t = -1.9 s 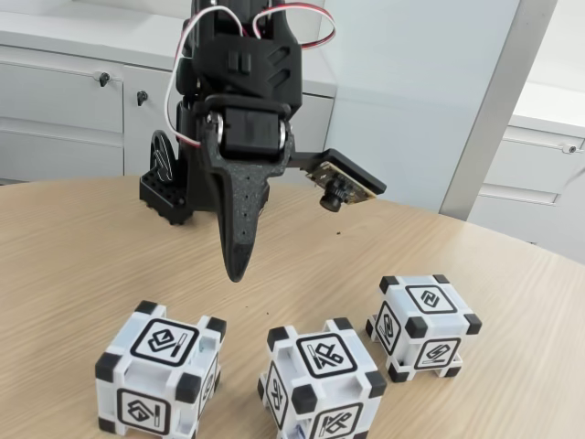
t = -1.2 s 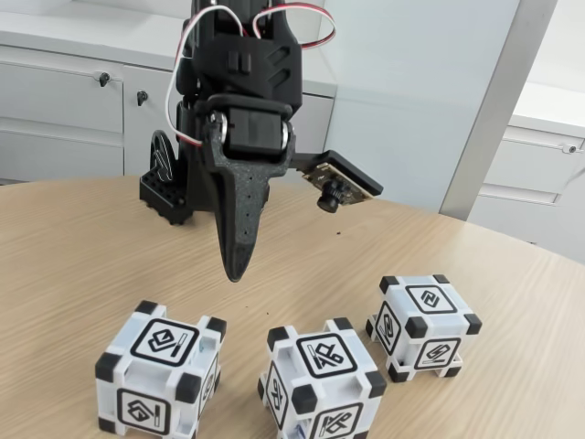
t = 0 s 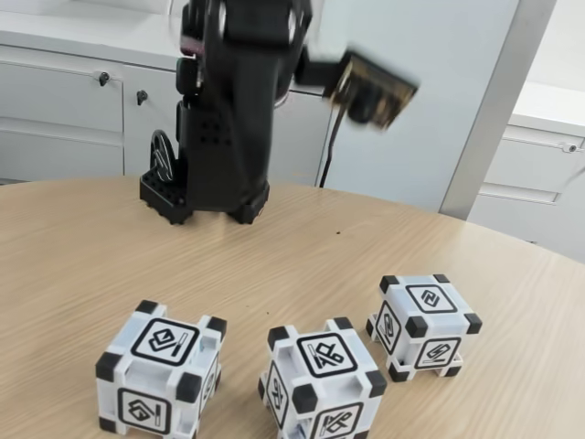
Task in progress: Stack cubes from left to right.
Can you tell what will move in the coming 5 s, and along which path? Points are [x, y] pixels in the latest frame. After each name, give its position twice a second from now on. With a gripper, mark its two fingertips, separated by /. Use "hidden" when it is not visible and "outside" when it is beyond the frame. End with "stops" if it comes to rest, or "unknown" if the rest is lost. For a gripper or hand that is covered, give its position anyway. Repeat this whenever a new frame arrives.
white cube with paperclip symbol: [423, 327] [423, 327] [423, 327] [423, 327] [423, 327] [421, 327] [412, 328] [411, 325] [441, 289] [462, 221] [454, 198]
gripper: [248, 185]/[248, 183] [326, 180]/[385, 155] [376, 224]/[504, 225] [365, 255]/[478, 252] [379, 281]/[486, 276] [369, 305]/[469, 304] [362, 318]/[436, 321] [365, 319]/[425, 323] [407, 277]/[478, 280] [412, 193]/[500, 178] [412, 189]/[499, 173]

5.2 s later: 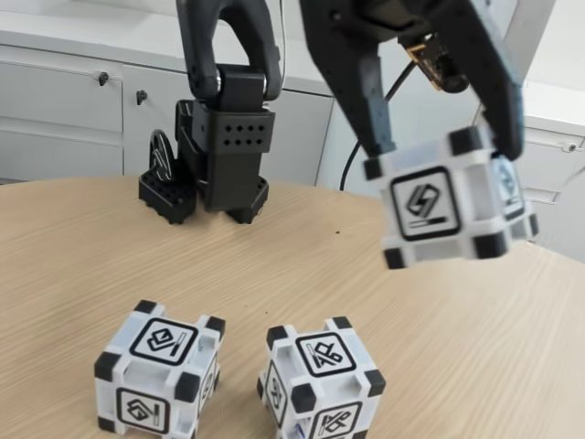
white cube with paperclip symbol: [450, 198] [277, 197] [126, 269] [166, 277] [166, 278] [172, 273] [172, 277] [174, 279] [169, 283] [164, 287] [166, 290]
gripper: [402, 191]/[487, 175] [237, 194]/[285, 180] [125, 238]/[123, 257] [157, 247]/[172, 270] [158, 247]/[170, 270] [165, 240]/[176, 266] [169, 248]/[182, 277] [169, 246]/[187, 287] [170, 244]/[187, 293] [169, 245]/[183, 291] [165, 237]/[170, 277]

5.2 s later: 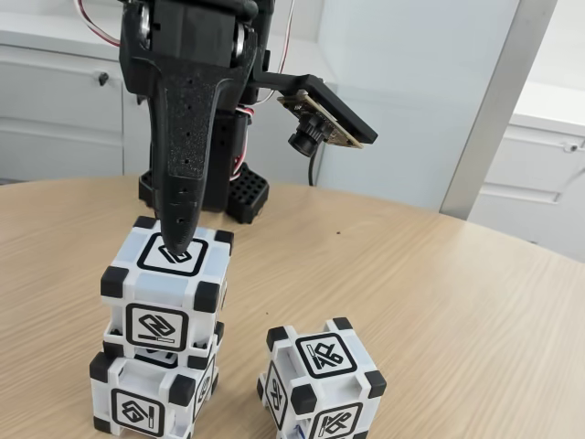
gripper: [164, 234]/[166, 270] [165, 208]/[164, 220] [174, 182]/[174, 164] [344, 186]/[422, 164] [355, 228]/[434, 233] [314, 300]/[366, 364] [327, 319]/[398, 387] [327, 320]/[402, 388] [306, 339]/[362, 417] [296, 343]/[335, 415] [294, 344]/[329, 411]

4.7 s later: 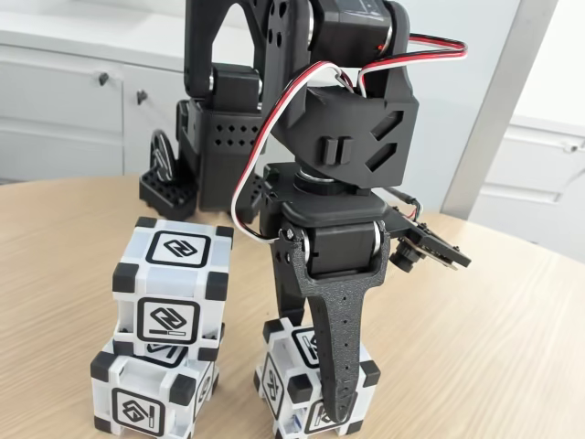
white cube with scissor-like symbol: [315, 378] [314, 376] [311, 366] [311, 360] [322, 324] [374, 242] [386, 94] [255, 44] [216, 81] [209, 134] [201, 187]
gripper: [294, 344]/[331, 412] [294, 344]/[329, 411] [292, 343]/[318, 392] [292, 342]/[317, 390] [306, 308]/[333, 347] [373, 247]/[420, 252] [373, 118]/[429, 89] [241, 70]/[248, 33] [204, 108]/[205, 97] [198, 177]/[197, 191] [198, 186]/[197, 203]

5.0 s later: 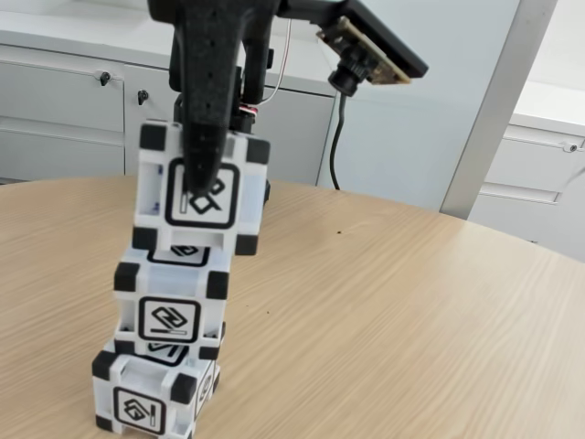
white cube with scissor-like symbol: [201, 187] [179, 185] [157, 183] [153, 186] [150, 204] [144, 215] stops
gripper: [198, 186]/[197, 203] [197, 186]/[195, 203] [165, 182]/[149, 198] [165, 182]/[149, 198] [165, 181]/[146, 200] [165, 179]/[143, 200] [172, 108]/[148, 72] [286, 1]/[286, 1] outside [353, 17]/[353, 17] [329, 253]/[329, 253]

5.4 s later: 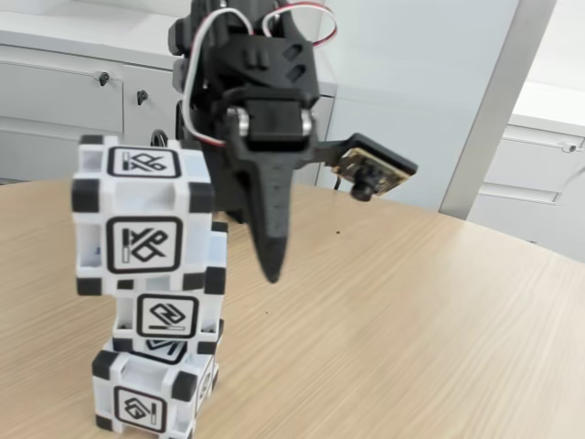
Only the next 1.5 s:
gripper: [267, 277]/[267, 277] [222, 279]/[222, 279] stops

